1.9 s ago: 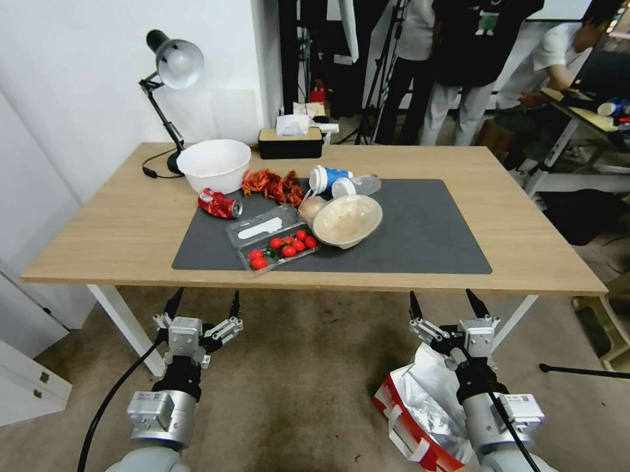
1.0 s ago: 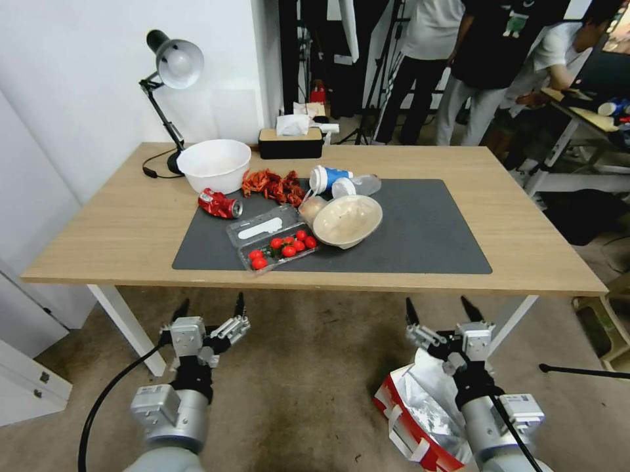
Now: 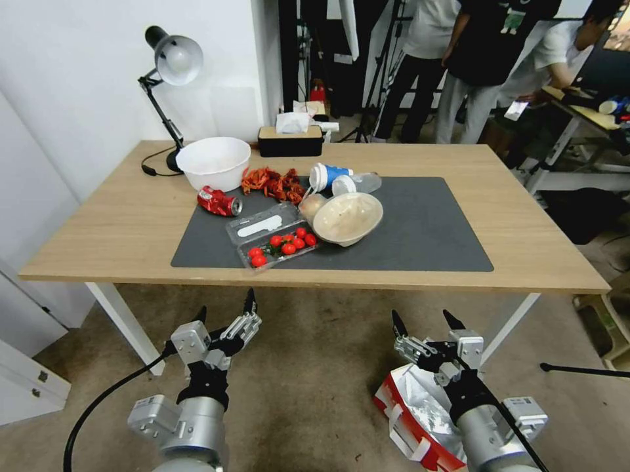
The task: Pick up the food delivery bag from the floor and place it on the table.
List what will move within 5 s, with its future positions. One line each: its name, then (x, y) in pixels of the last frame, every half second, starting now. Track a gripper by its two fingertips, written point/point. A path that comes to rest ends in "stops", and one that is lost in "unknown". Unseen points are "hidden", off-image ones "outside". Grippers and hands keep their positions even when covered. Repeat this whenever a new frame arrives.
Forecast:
red and white food delivery bag: (432, 410) (435, 408) (438, 406) (441, 404) (445, 402) (449, 399) (452, 397) (456, 394) (459, 391) (462, 389) (464, 386)

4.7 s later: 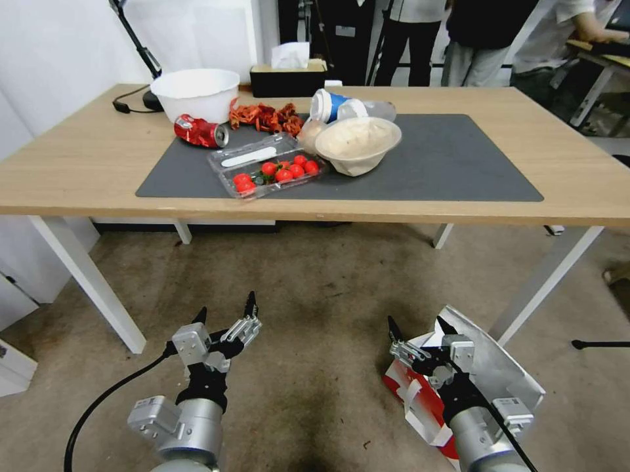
red and white food delivery bag: (463, 387) (465, 385) (468, 382) (471, 379) (475, 375) (479, 371) (483, 369) stops
robot's left gripper: (208, 308)/(254, 293) (208, 308)/(254, 292) (208, 307)/(253, 292) (208, 308)/(253, 292) (209, 308)/(254, 293) (210, 309)/(255, 294) (210, 309)/(256, 295) (211, 310)/(256, 295) (212, 309)/(257, 294) (220, 298)/(268, 292) (224, 299)/(273, 292)
robot's right gripper: (438, 318)/(390, 318) (438, 318)/(391, 318) (438, 318)/(391, 318) (437, 319)/(390, 319) (437, 320)/(390, 320) (440, 319)/(393, 319) (441, 320)/(394, 319) (441, 320)/(394, 320) (444, 321)/(396, 321) (490, 288)/(446, 304) (563, 300)/(521, 318)

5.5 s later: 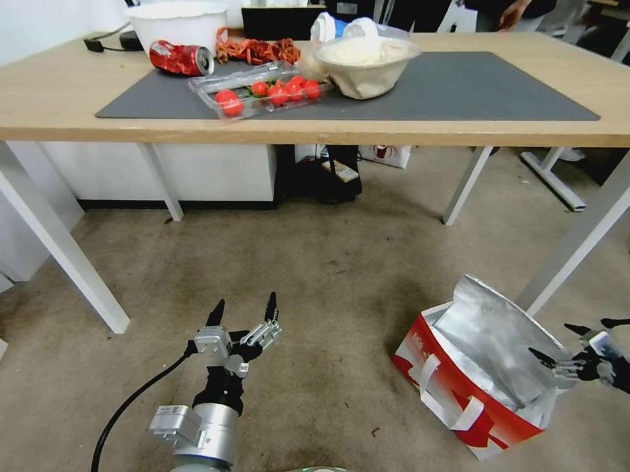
red and white food delivery bag: (486, 369) (486, 369) (485, 370) (485, 370) (479, 370) (448, 383) (413, 371) (391, 368) (387, 377) (383, 387) (386, 391)
robot's left gripper: (225, 299)/(274, 292) (227, 301)/(274, 293) (226, 301)/(273, 293) (222, 299)/(270, 291) (221, 298)/(269, 290) (217, 296)/(265, 287) (215, 295)/(263, 285) (207, 294)/(255, 283) (195, 293)/(243, 279) (193, 293)/(242, 279) (188, 295)/(236, 278)
robot's right gripper: (566, 324)/(530, 346) (560, 339)/(527, 362) (559, 344)/(530, 364) (549, 352)/(537, 360) (536, 352)/(536, 352) (497, 319)/(497, 319) (472, 291)/(472, 291) (439, 272)/(438, 272) (424, 278)/(424, 278) (419, 282)/(419, 282) (416, 285)/(416, 285)

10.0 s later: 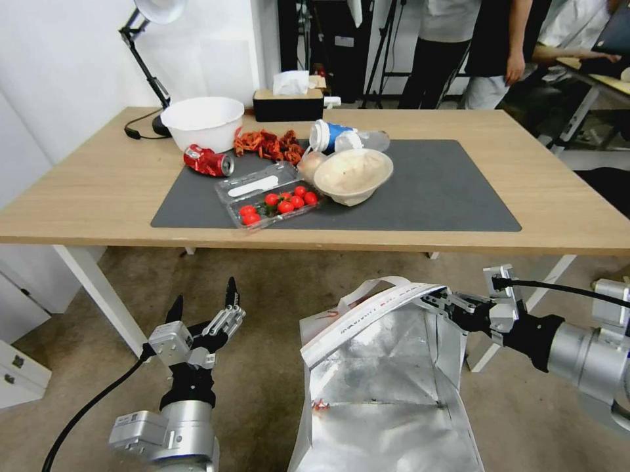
red and white food delivery bag: (385, 391) (386, 391) (387, 391) (386, 390) (386, 390) (386, 390) (386, 390) (388, 389) (404, 376) (424, 360) (418, 331)
robot's right gripper: (412, 288)/(412, 288) (413, 288)/(413, 288) (414, 287)/(414, 287) (413, 288)/(413, 288) (413, 289)/(413, 289) (413, 289)/(413, 289) (413, 288)/(413, 288) (414, 285)/(413, 285) (419, 277)/(419, 277) (455, 242)/(454, 242) (467, 196)/(467, 196)

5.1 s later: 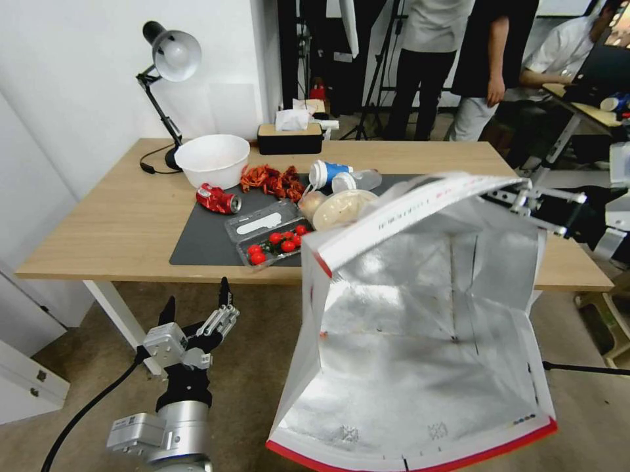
red and white food delivery bag: (416, 324) (417, 238) (470, 197) (490, 187) (496, 187) (495, 188) (494, 188) (491, 190) (486, 195) stops
robot's left gripper: (176, 297)/(226, 278) (175, 300)/(225, 281) (173, 302)/(223, 283) (171, 305)/(223, 286) (173, 303)/(225, 285) (178, 301)/(230, 284) (185, 299)/(235, 283) stops
robot's right gripper: (469, 189)/(469, 189) (500, 124)/(500, 124) (543, 100)/(543, 99) (571, 101)/(571, 101) (569, 118)/(569, 118) (559, 132)/(559, 132) (573, 129)/(573, 129) (572, 140)/(572, 139) (566, 162)/(566, 161) stops

